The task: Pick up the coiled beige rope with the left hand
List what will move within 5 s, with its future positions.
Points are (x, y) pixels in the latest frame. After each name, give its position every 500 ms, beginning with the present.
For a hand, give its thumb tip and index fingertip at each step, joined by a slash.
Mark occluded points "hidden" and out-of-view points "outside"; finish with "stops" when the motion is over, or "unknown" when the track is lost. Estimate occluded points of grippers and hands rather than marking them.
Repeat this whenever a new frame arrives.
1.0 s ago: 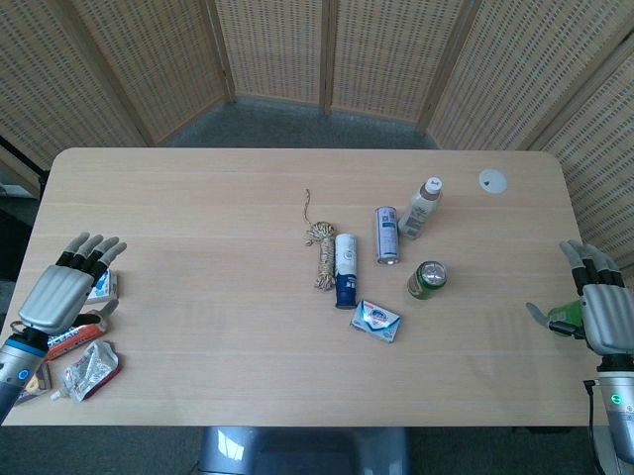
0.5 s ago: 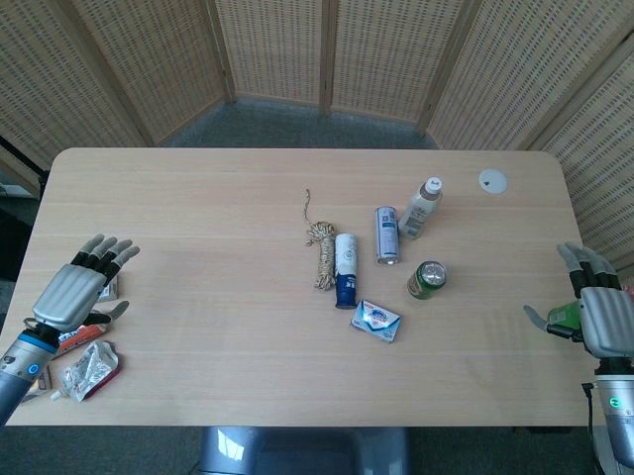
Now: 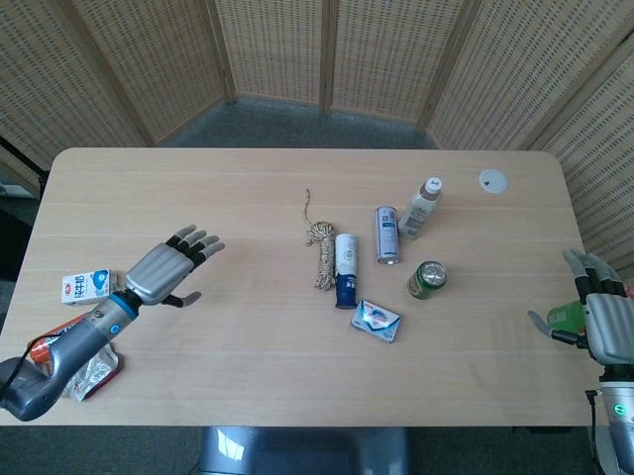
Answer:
coiled beige rope: (323, 252) (323, 252) (323, 252) (324, 252) (290, 271) (239, 311) (239, 311) (239, 311) (239, 311) (236, 313) (227, 288)
left robot hand: (200, 294)/(224, 244) (263, 286)/(291, 243) (289, 291)/(320, 253) (303, 296)/(335, 260) (294, 301)/(325, 262) (267, 294)/(295, 250) (233, 323)/(261, 279) (219, 339)/(238, 294) (226, 337)/(247, 291) (227, 329)/(244, 303) (223, 304)/(234, 280)
right robot hand: (529, 312)/(565, 251) (535, 321)/(569, 260) (546, 323)/(581, 262) (553, 325)/(591, 264) (553, 323)/(593, 265) (546, 324)/(582, 263) (538, 322)/(573, 261) (531, 320)/(565, 259) (543, 324)/(579, 263) (550, 323)/(590, 264) (548, 322)/(587, 262)

